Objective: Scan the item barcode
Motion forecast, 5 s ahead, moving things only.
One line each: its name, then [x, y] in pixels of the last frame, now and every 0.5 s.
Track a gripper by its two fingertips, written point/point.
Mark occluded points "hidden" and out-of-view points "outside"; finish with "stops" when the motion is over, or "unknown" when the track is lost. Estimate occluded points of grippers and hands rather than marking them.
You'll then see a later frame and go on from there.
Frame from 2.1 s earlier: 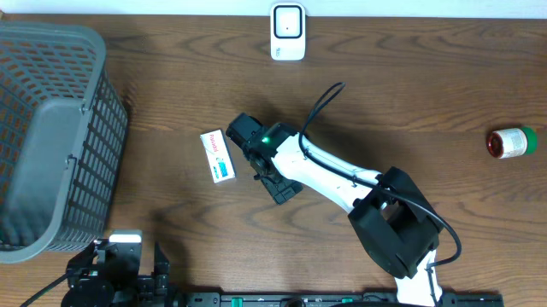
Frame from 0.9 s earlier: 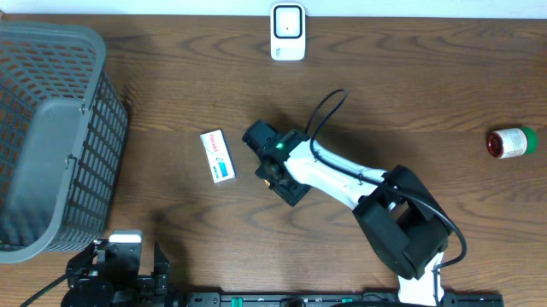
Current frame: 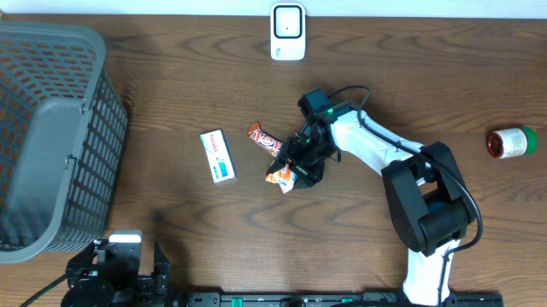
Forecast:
small orange and white packet: [282, 177] [285, 111] [298, 81] [300, 82] [301, 83] hidden hidden hidden hidden [291, 13] hidden
robot's right gripper: [269, 173]/[285, 185] [267, 93]/[291, 104] [280, 39]/[312, 42] [295, 60]/[327, 74] [288, 63]/[319, 80] [290, 70]/[319, 89] [298, 75]/[320, 88] [297, 73]/[314, 78] [286, 13]/[305, 15] [283, 11]/[302, 11] [307, 40]/[327, 36]

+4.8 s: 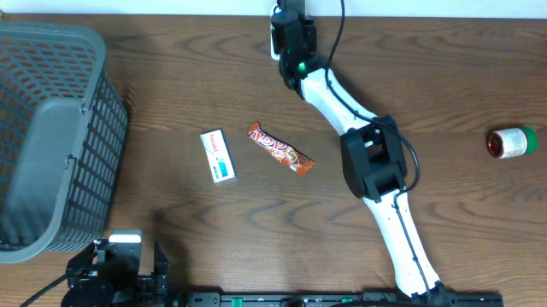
small orange and white packet: hidden [446, 72] [481, 114] [475, 113] stops
robot's right gripper: [288, 23]/[305, 21] [422, 57]/[443, 60] [497, 107]/[532, 132] [337, 57]/[383, 66] [256, 137]/[293, 119] [244, 135]/[278, 114] [244, 152]/[269, 130] [248, 145]/[271, 126] [248, 143]/[267, 128] [248, 143]/[264, 130] [262, 134]/[262, 134]

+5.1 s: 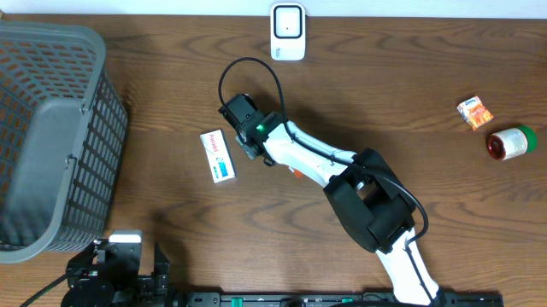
red-orange wrapped candy bar: [277, 151] [266, 188] [266, 192] [267, 194] [267, 194] [267, 194] [267, 194] [267, 194] [267, 194] [270, 195] [252, 209]
robot's right gripper: [262, 135]/[263, 135] [236, 178]/[236, 178] [244, 175]/[246, 175] [243, 152]/[267, 151] [278, 150]/[313, 138] [271, 218]/[302, 190] [272, 233]/[297, 207] [265, 226]/[286, 202] [272, 225]/[291, 208] [289, 215]/[291, 213] [266, 228]/[268, 227]

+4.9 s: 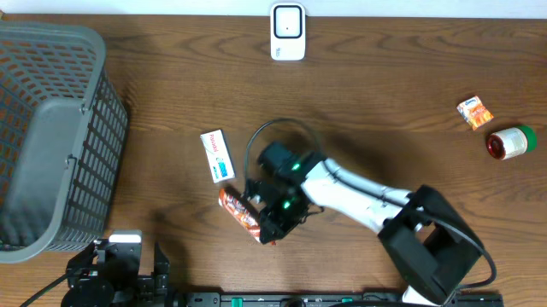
red-orange wrapped candy bar: [246, 217] [276, 184] [293, 175] [306, 168] [315, 165] [313, 169] [311, 172] [314, 171] [321, 164] stops
robot's right gripper: [264, 239]/[266, 238] [284, 210]/[286, 210] [299, 201]/[305, 204] [311, 193]/[322, 199] [329, 185]/[340, 195] [345, 170]/[358, 188] [303, 153]/[332, 150] [285, 147]/[309, 142] [290, 157]/[290, 157] [259, 138]/[259, 138] [282, 167]/[301, 153]

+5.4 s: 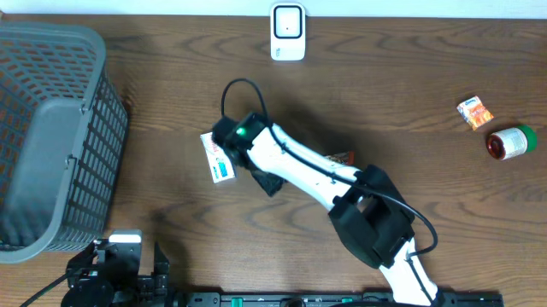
red-orange wrapped candy bar: [318, 165] [318, 165] hidden hidden [244, 164] [254, 185] [256, 182] [256, 182] [258, 182] [261, 181] [263, 180]
robot's right gripper: [282, 183]/[304, 163] [283, 185]/[302, 166] [299, 176]/[299, 176] [238, 145]/[238, 144] [246, 150]/[246, 149] [266, 168]/[266, 168] [295, 169]/[309, 164] [285, 154]/[285, 154] [279, 186]/[279, 186] [290, 177]/[298, 177] [260, 163]/[295, 179]

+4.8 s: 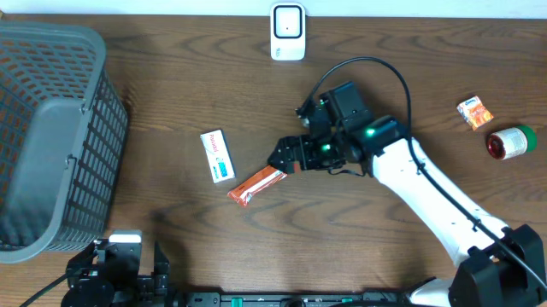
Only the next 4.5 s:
red-orange wrapped candy bar: [263, 180] [265, 181] [280, 185] [289, 187] [290, 186] [289, 187] [285, 191] [285, 192] [300, 173] [308, 108]
robot's right gripper: [268, 161]/[302, 160] [253, 167]/[276, 197] [254, 186]/[267, 196] [292, 198]/[314, 187] [291, 186]/[314, 179] [296, 182]/[314, 177] [280, 195]/[291, 191] [288, 198]/[288, 198] [314, 163]/[314, 163] [319, 120]/[319, 120]

